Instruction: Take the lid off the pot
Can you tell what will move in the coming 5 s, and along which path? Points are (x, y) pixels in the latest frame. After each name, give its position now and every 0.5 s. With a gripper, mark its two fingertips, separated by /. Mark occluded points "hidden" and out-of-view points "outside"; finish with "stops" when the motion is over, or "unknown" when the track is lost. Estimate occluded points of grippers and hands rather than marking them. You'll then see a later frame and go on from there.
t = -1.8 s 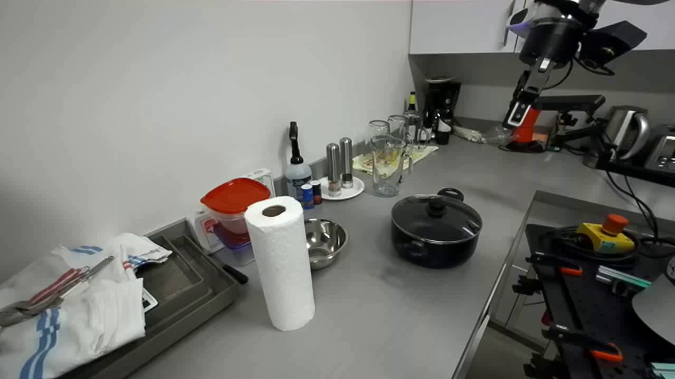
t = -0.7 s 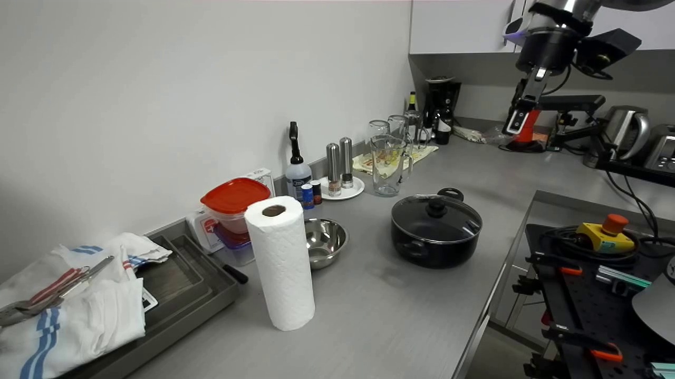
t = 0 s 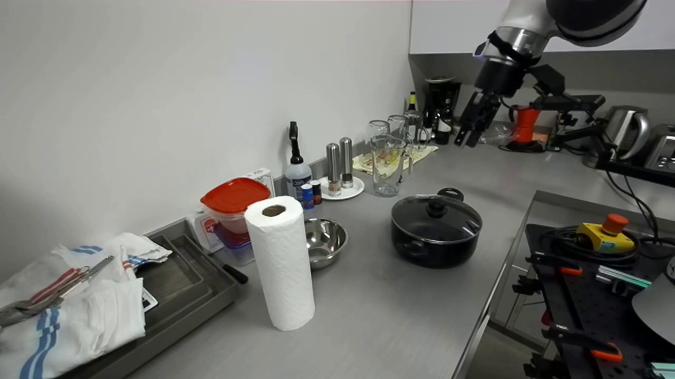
gripper: (468, 146)/(456, 147) (452, 158)/(431, 161) (452, 167)/(427, 173) (450, 178)/(425, 185) (448, 186)/(422, 193) (450, 192)/(424, 200) (450, 195)/(423, 203) (446, 199)/(419, 205) (445, 199)/(418, 205) (443, 203)/(421, 208) (440, 204)/(425, 207)

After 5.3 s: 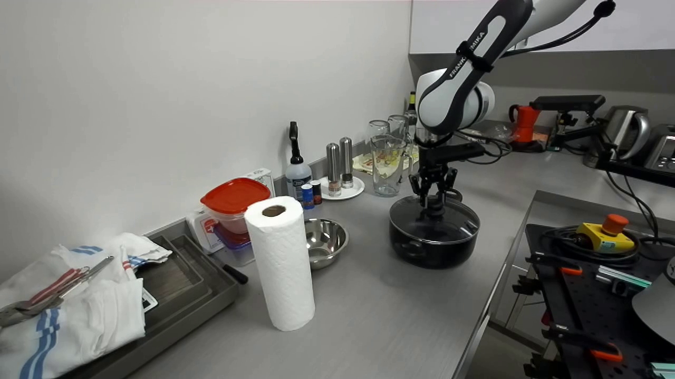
glass pot lid with black knob: (435, 218) (435, 218) (435, 218) (435, 221) (429, 236) (421, 260) (412, 290) (399, 310) (386, 320) (382, 326) (382, 329)
gripper: (440, 204)/(426, 207) (441, 199)/(427, 202) (442, 195)/(428, 198) (440, 204)/(426, 209) (431, 217)/(419, 224) (421, 236)/(408, 246) (414, 261)/(400, 275) (399, 279)/(385, 296) (386, 292)/(373, 308) (382, 299)/(369, 315) (382, 305)/(370, 320)

